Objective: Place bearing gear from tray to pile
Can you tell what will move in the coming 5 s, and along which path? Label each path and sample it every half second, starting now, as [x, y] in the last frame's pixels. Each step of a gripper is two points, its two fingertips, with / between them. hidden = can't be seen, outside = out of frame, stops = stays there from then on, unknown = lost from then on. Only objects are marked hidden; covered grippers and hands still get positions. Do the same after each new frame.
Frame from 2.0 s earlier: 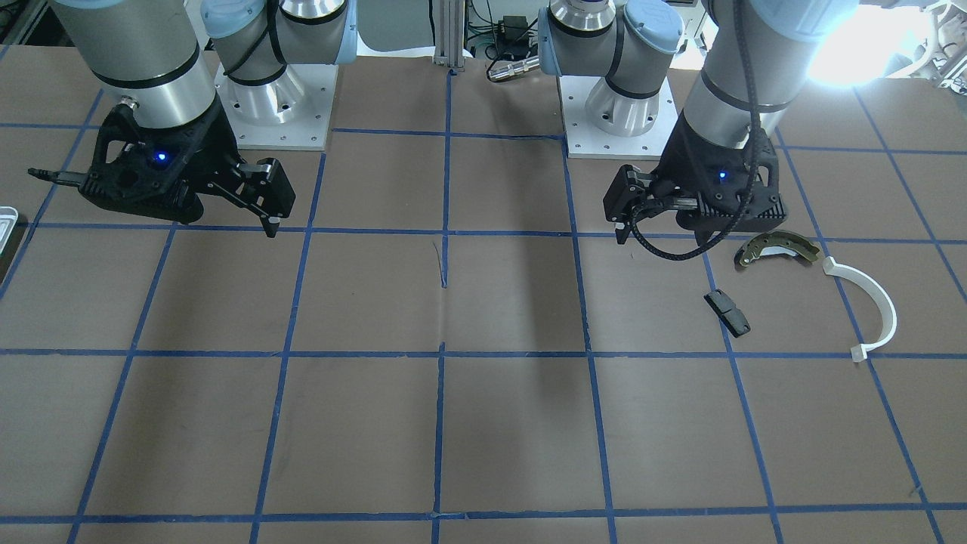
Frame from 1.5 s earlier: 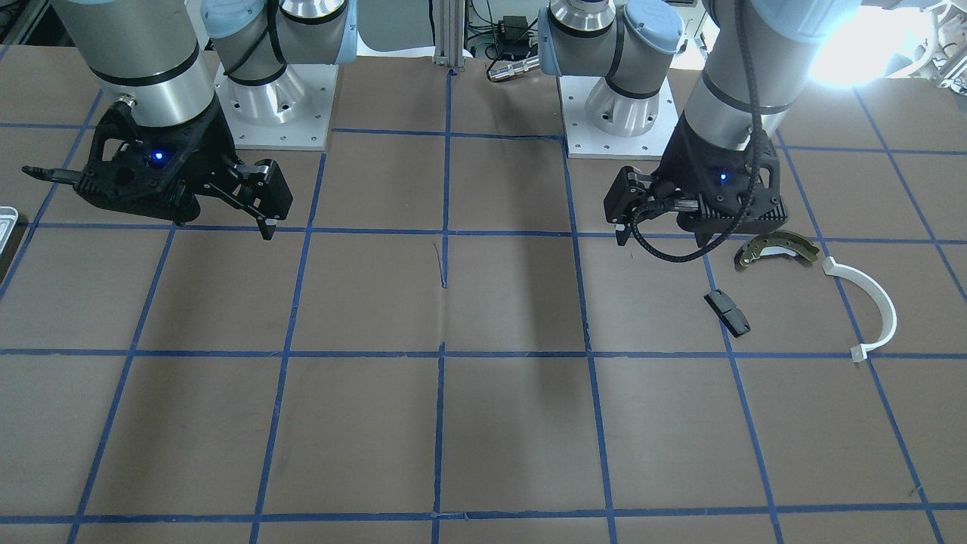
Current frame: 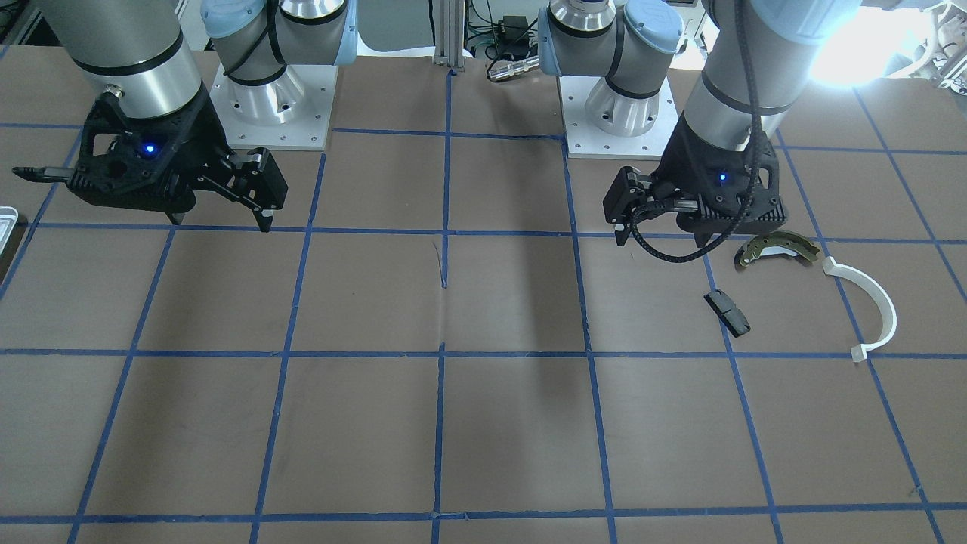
robot's right gripper: [244, 224]/[161, 217] [82, 180]/outside outside outside outside outside outside outside outside outside outside

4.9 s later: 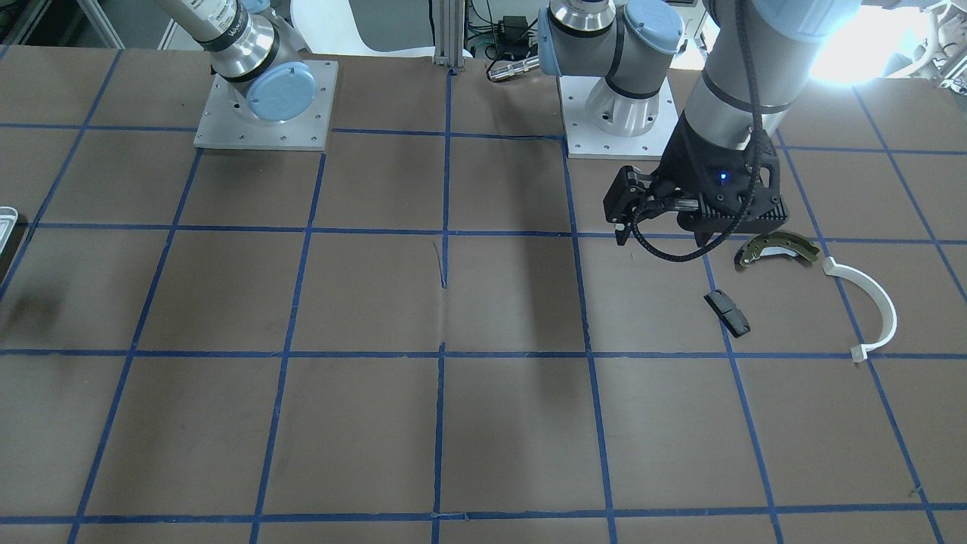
robot's left gripper: [693, 241]/[621, 240] [693, 241]/[621, 240] [694, 241]/[621, 239] [693, 242]/[621, 241] [692, 242]/[620, 241] [692, 242]/[620, 241] [692, 247]/[620, 245] [613, 257]/[547, 253] [506, 288]/[449, 284] [493, 317]/[440, 316] [490, 326]/[441, 327]
robot's right gripper: outside outside [147, 201]/[132, 209] [293, 240]/[278, 245] [423, 303]/[409, 305] [460, 315]/[440, 316] [427, 305]/[374, 309] [315, 268]/[246, 274] [180, 238]/[99, 253] [24, 212]/outside outside

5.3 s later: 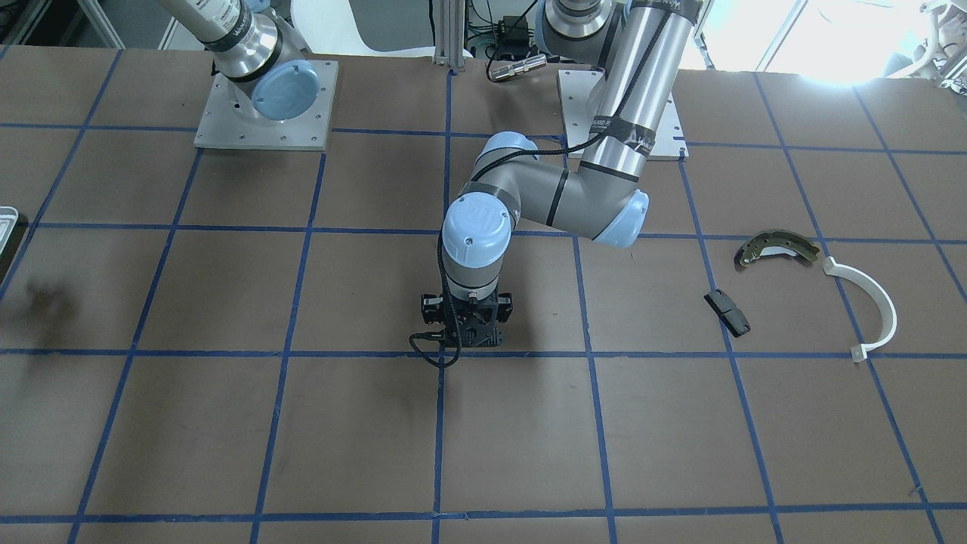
robot's left gripper: [481, 328]/[447, 328] [472, 329]/[455, 329] [561, 335]/[542, 334] [711, 337]/[692, 335] [790, 321]/[772, 319] [808, 313]/[791, 312] [821, 320]/[789, 318] [809, 304]/[753, 298] [751, 292]/[692, 285] [710, 295]/[649, 286] [692, 298]/[632, 290]
robot's right gripper: outside outside outside outside outside outside [50, 239]/[32, 244] [201, 255]/[184, 257] [371, 315]/[356, 314] [445, 348]/[432, 347] [462, 351]/[409, 346]

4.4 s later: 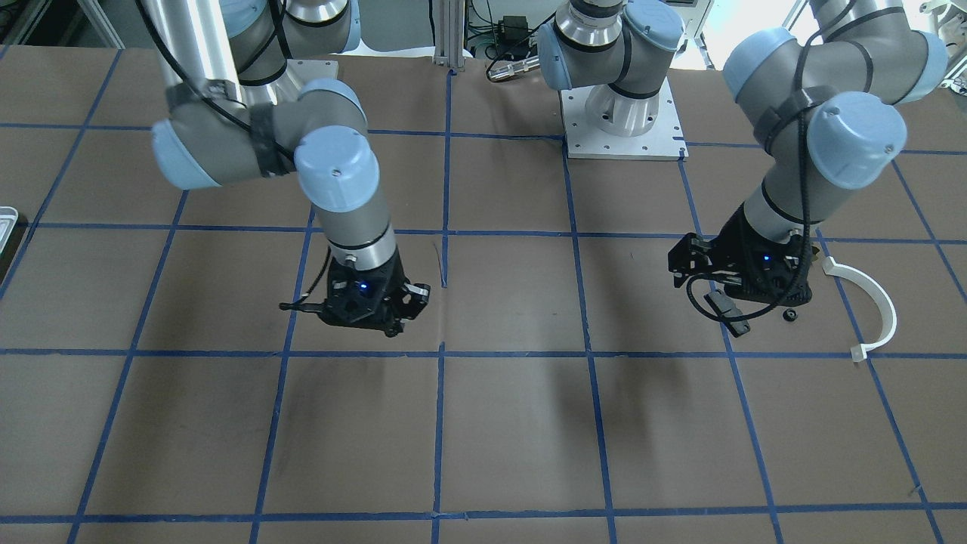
robot's left gripper: [715, 294]/[654, 285] [702, 297]/[641, 288] [624, 310]/[565, 303] [519, 331]/[462, 328] [477, 353]/[423, 354] [467, 358]/[419, 361] [455, 360]/[434, 361] [490, 361]/[475, 361] [654, 364]/[638, 362] [766, 340]/[751, 337] [799, 328]/[785, 325]
robot's right gripper: [439, 345]/[425, 344] [460, 352]/[420, 348] [408, 336]/[344, 329] [315, 252]/[242, 240] [311, 198]/[240, 185] [291, 203]/[216, 197] [269, 221]/[192, 207] [268, 236]/[193, 220] stops

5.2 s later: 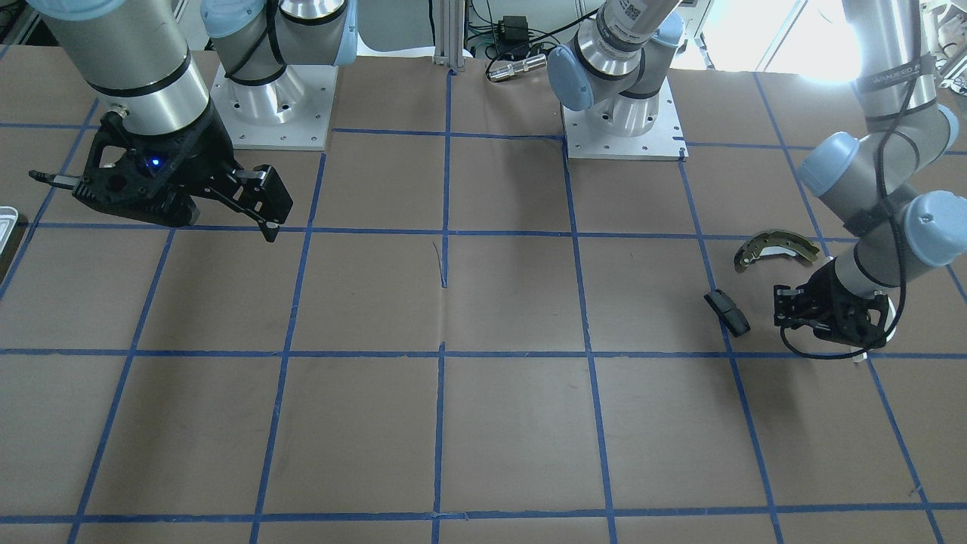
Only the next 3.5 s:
robot's left gripper: [792, 325]/[778, 323] [781, 318]/[768, 316] [781, 312]/[767, 310] [807, 309]/[767, 303] [791, 290]/[736, 284] [736, 243]/[668, 239] [692, 218]/[619, 215] [681, 214]/[608, 210]

